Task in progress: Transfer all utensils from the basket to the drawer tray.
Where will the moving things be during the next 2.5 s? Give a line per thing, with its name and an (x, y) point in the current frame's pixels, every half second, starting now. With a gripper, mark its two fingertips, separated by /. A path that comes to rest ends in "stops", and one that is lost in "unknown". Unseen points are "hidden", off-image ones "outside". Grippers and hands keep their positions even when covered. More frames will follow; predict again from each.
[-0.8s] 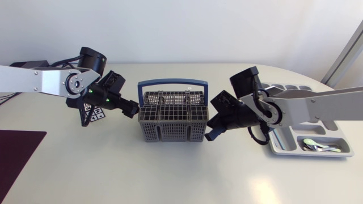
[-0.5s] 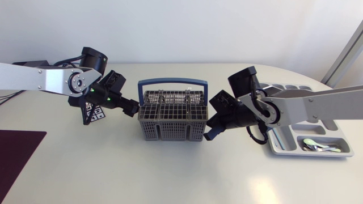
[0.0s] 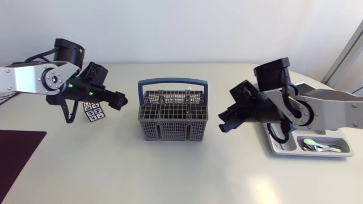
robot's left gripper: (110, 94)/(129, 101) (93, 103)/(114, 108) (70, 103)/(96, 106) (56, 110)/(85, 111) (48, 118)/(79, 121) (47, 125)/(79, 127)
robot's right gripper: (219, 118)/(229, 111) (248, 114)/(271, 103) (269, 116)/(297, 105) (285, 118)/(317, 108) (288, 120)/(323, 113) (286, 124)/(320, 123)

